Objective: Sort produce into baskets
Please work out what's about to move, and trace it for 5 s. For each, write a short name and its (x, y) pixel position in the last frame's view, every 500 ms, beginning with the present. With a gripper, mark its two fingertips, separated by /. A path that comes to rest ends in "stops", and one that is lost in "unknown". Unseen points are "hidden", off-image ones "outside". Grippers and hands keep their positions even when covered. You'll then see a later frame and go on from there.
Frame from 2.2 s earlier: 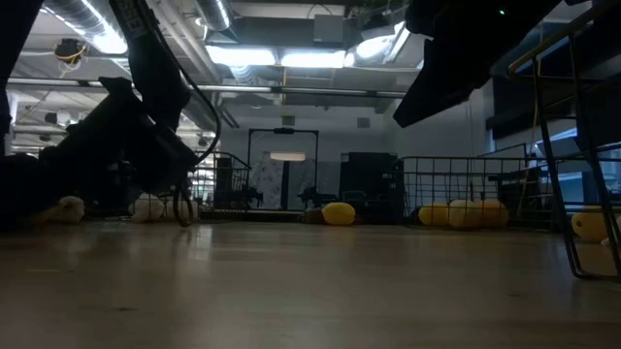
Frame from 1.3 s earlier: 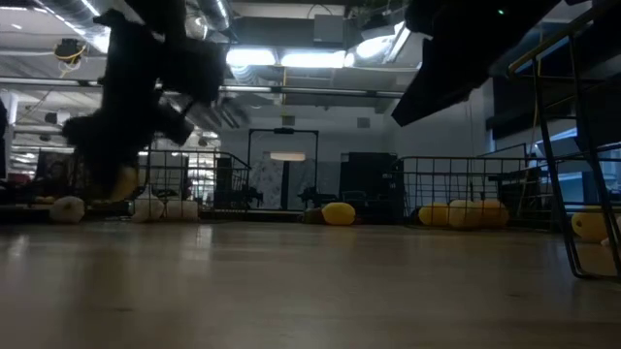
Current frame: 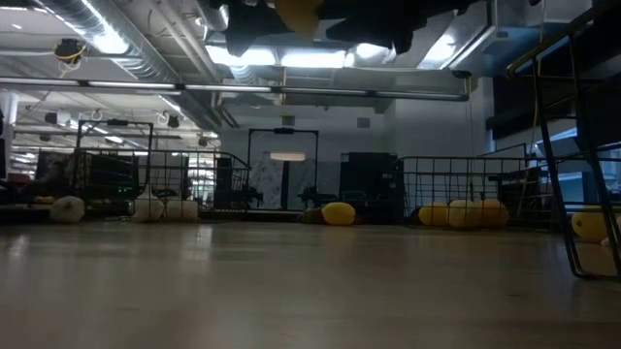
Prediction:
yellow lemon: (298, 10) (306, 17) (314, 23) (317, 29) (315, 34) (314, 39) (322, 38) (339, 40) (388, 64) (424, 120) (440, 142)
robot's left gripper: (306, 23)/outside (318, 41)/outside (321, 45)/(331, 0) (322, 47)/(332, 2) (318, 55)/(330, 12) (318, 59)/(331, 19) (301, 61)/(314, 15) (255, 84)/(271, 54) (270, 110)/(286, 83) (271, 120)/(289, 95) (272, 119)/(289, 94)
robot's right gripper: (320, 15)/(329, 37) (315, 14)/(327, 39) (304, 16)/(317, 33) (301, 24)/(313, 38) (302, 29)/(311, 40) (303, 30)/(312, 41) (303, 32)/(312, 42) (326, 33)/(335, 40) (382, 65)/(390, 65) (418, 125)/(427, 127) (436, 150)/(449, 153)

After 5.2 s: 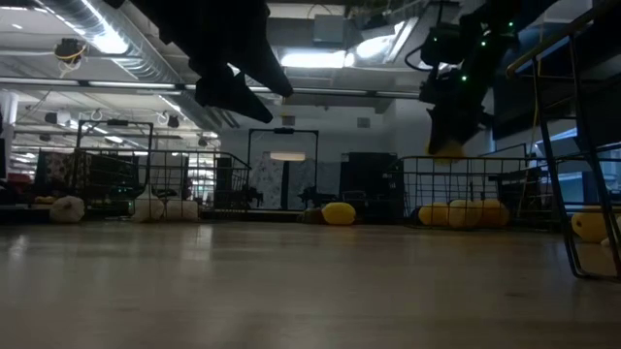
yellow lemon: (446, 150) (451, 174) (454, 180) (445, 192) (431, 210) stops
robot's right gripper: (433, 152)/(446, 156) (439, 176)/(454, 179) (442, 182)/(457, 184) (441, 182)/(461, 185) (443, 144)/(462, 149) (481, 97)/(494, 108) (537, 118)/(534, 126) (601, 179)/(592, 176) (604, 196)/(593, 189) outside/(607, 212) outside/(619, 225)

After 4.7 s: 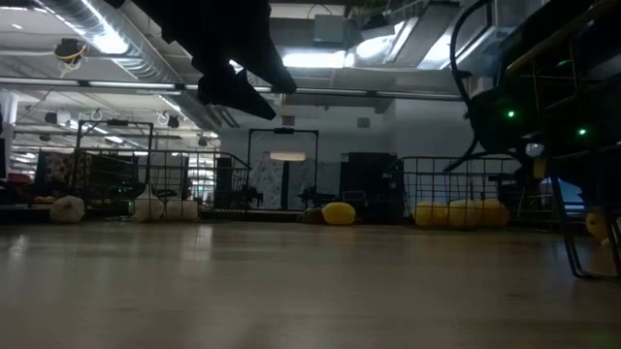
yellow lemon: (605, 224) (574, 213) (542, 202) (485, 155) (459, 130) (479, 137) (497, 147) (506, 168) (513, 185) (517, 201) (519, 216)
robot's right gripper: outside/(619, 222) outside/(617, 226) (546, 211)/(540, 204) (459, 164)/(459, 163) (443, 108)/(444, 107) (463, 118)/(468, 114) (484, 154)/(497, 152) (490, 167)/(503, 166) (502, 191)/(516, 188) (501, 196)/(517, 192) (507, 194)/(523, 189)

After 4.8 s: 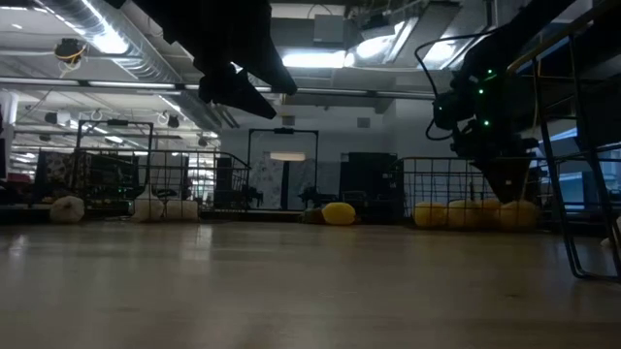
white garlic bulb: (618, 236) (618, 236) (618, 236) (618, 236) (618, 236) (618, 236) (578, 222) (529, 205) (419, 137) (376, 116) (356, 109)
robot's left gripper: (275, 115)/(294, 92) (275, 115)/(294, 93) (275, 116)/(294, 92) (275, 114)/(293, 91) (275, 114)/(293, 91) (275, 114)/(293, 91) (275, 114)/(293, 91) (282, 108)/(299, 82) (302, 89)/(313, 49) (339, 125)/(345, 73) (346, 109)/(347, 63)
robot's right gripper: (500, 196)/(519, 191) (488, 155)/(504, 153) (473, 96)/(486, 111) (512, 94)/(515, 112) (596, 174)/(593, 176) outside outside (539, 210)/(539, 217) (411, 136)/(409, 149) (375, 106)/(370, 123) (350, 101)/(347, 116)

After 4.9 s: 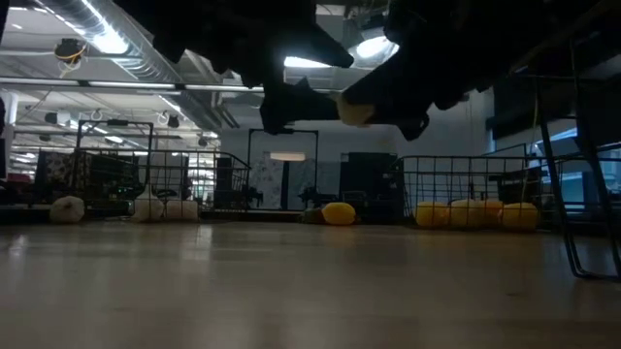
white garlic bulb: (356, 109) (356, 109) (357, 110) (357, 111) (347, 105) (303, 87) (238, 72) (192, 110) (185, 161) (185, 181) (205, 197)
robot's left gripper: (346, 110)/(348, 61) (340, 116)/(342, 82) (343, 107)/(345, 84) (343, 100)/(344, 93) (343, 97)/(343, 96) (296, 70)/(296, 68) (233, 63)/(234, 62) (197, 102)/(199, 102) (188, 162)/(189, 163) (183, 172)/(187, 172) (180, 170)/(192, 171)

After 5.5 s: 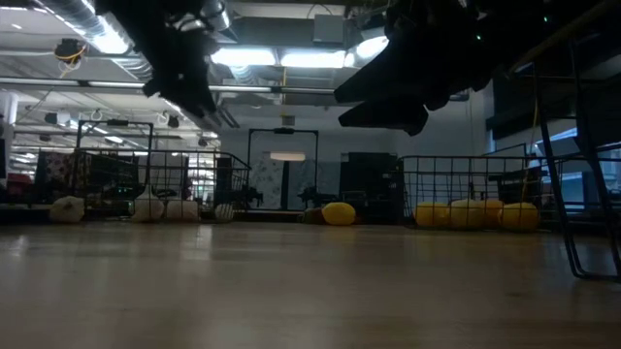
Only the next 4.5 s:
robot's left gripper: (204, 118)/(214, 113) (193, 118)/(199, 109) (143, 149)/(146, 140) (43, 177)/(34, 178) outside outside outside outside outside outside

